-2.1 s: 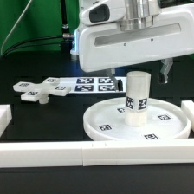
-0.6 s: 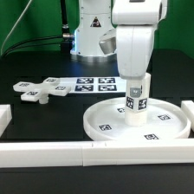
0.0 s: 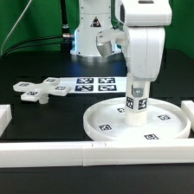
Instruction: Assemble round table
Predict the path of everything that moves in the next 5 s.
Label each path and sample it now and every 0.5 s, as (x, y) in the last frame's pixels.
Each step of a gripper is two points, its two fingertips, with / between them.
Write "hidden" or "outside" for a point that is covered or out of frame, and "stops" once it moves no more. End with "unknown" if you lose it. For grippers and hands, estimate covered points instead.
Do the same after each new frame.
gripper: (138, 95)/(133, 83) (135, 93)/(133, 86) (130, 93)/(138, 86) (127, 92)/(142, 87) (125, 91)/(146, 89) (126, 90)/(148, 90) (127, 89)/(147, 91) (134, 87)/(146, 93) (130, 87)/(152, 93) (124, 89)/(155, 91) (125, 91)/(161, 87)

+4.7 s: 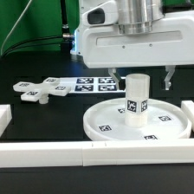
gripper: (125, 89)/(160, 89) (124, 92)/(160, 87) (129, 93)/(157, 84) (132, 94)/(151, 84) (138, 96)/(144, 84) (139, 96)/(140, 85) (137, 94)/(139, 87) (134, 93)/(145, 87) (130, 93)/(147, 88) (126, 91)/(149, 90) (125, 90)/(148, 91)

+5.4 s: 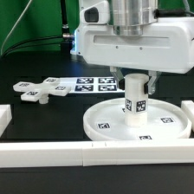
gripper: (125, 89)/(146, 92) (128, 88)/(143, 94) (129, 85)/(152, 92) (128, 73)/(160, 75) (128, 71)/(163, 72) (122, 70)/(157, 68) (117, 73)/(147, 69) (78, 78)/(106, 73) (56, 82)/(86, 77) (31, 83)/(61, 79) (31, 84)/(60, 80)

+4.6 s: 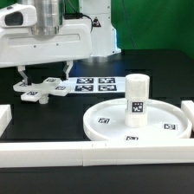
white cross-shaped table base: (42, 90) (42, 90) (42, 90) (42, 90) (42, 90) (44, 89) (47, 89) stops
gripper: (30, 84)/(60, 80) (29, 85)/(59, 81) (26, 85)/(54, 80) (27, 88)/(55, 83) (24, 89)/(53, 84) (25, 93)/(53, 87) (26, 90)/(54, 85) (29, 90)/(57, 86) (33, 91)/(60, 88) (33, 80)/(61, 79) (33, 80)/(61, 79)

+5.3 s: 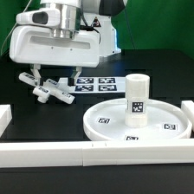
white cross-shaped table base: (46, 89) (44, 91) (43, 92) stops
gripper: (42, 84)/(68, 85) (40, 86)/(66, 86) (37, 89)/(64, 87) (36, 89)/(64, 87) (31, 87)/(62, 84) (34, 86)/(65, 83) (32, 86)/(63, 83) (22, 87)/(53, 83) (26, 90)/(56, 87) (26, 91)/(56, 87) (27, 94)/(56, 90)

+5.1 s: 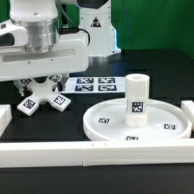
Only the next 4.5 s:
white cross-shaped table base: (43, 92) (43, 92) (47, 89) (57, 81) (70, 71) (87, 61) (109, 53) (121, 51) (127, 51) (133, 51)
gripper: (27, 94)/(56, 90) (31, 95)/(52, 92) (32, 94)/(53, 91) (46, 81)/(67, 77) (60, 72)/(82, 68) (81, 60)/(102, 56) (86, 60)/(107, 55) (107, 56)/(127, 52) (122, 51)/(140, 47) (123, 52)/(142, 48)

